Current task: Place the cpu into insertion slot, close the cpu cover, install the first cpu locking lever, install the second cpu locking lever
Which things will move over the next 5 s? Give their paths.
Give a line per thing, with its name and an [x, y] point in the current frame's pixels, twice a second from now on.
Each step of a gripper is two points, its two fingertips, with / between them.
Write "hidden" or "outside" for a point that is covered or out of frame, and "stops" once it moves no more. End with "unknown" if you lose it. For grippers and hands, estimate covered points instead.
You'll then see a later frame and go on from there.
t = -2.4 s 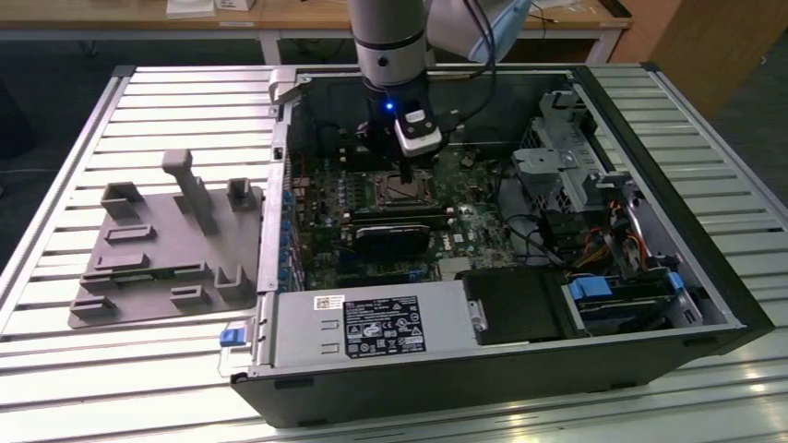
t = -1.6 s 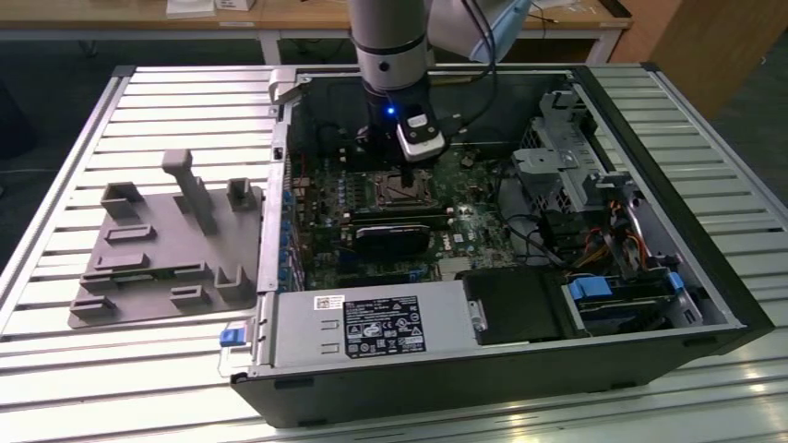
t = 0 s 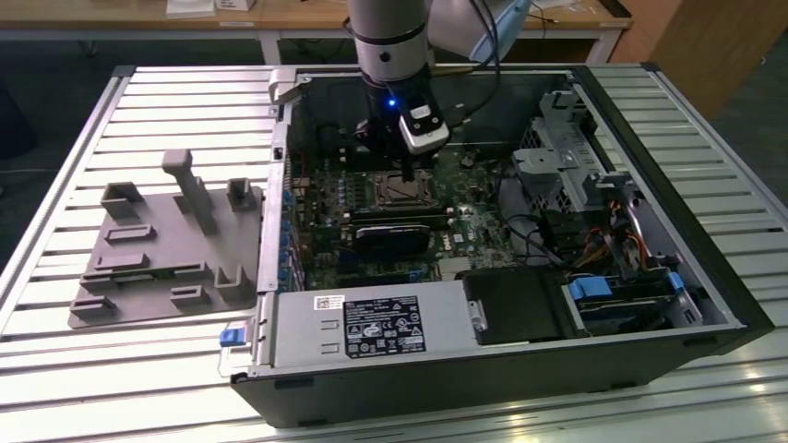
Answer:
gripper: [410, 181]/[410, 181] [410, 181]/[410, 181] [410, 181]/[410, 181] [410, 182]/[410, 182] [411, 186]/[411, 186] [412, 192]/[412, 192] [413, 196]/[413, 196] [413, 199]/[412, 199] [410, 201]/[409, 201] [409, 201]/[409, 201] [403, 203]/[403, 203]

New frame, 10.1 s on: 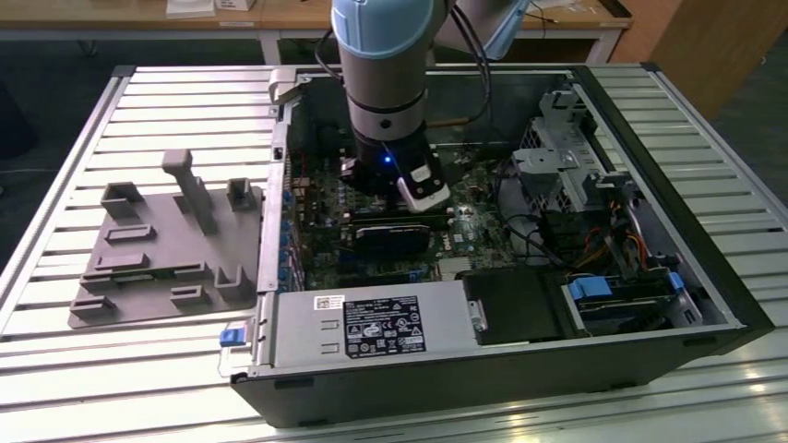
gripper: [393, 210]/[393, 210] [390, 210]/[390, 210] [387, 211]/[387, 211] [385, 210]/[385, 210] [383, 209]/[383, 209] [381, 209]/[381, 209] stops

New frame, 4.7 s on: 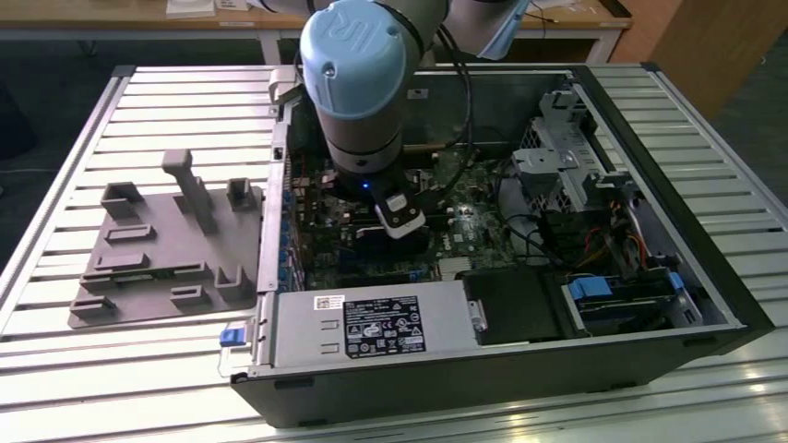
gripper: [376, 211]/[376, 211] [376, 210]/[376, 210] [376, 207]/[376, 207] [376, 203]/[376, 203] [377, 197]/[376, 197] [377, 200]/[377, 200] [380, 200]/[380, 200] [389, 200]/[389, 200] [395, 200]/[395, 200] stops

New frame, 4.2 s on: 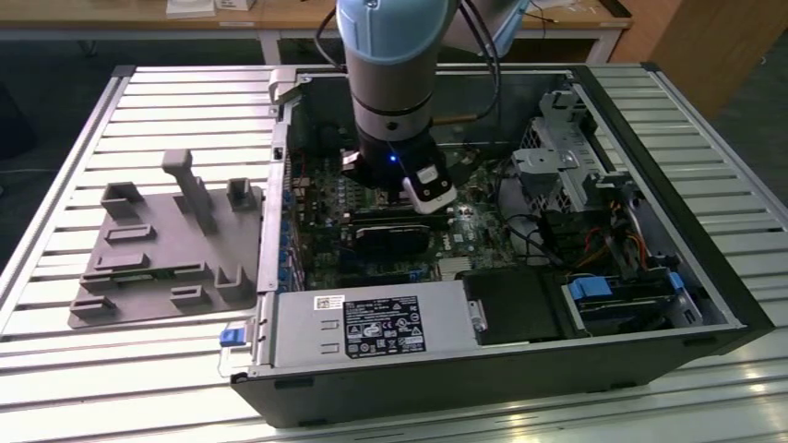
gripper: [396, 200]/[396, 200] [396, 198]/[396, 198] [397, 197]/[397, 197] [397, 195]/[397, 195] [397, 193]/[397, 193] [402, 192]/[402, 192] [406, 190]/[406, 190] [407, 188]/[406, 188] [409, 187]/[408, 187] stops

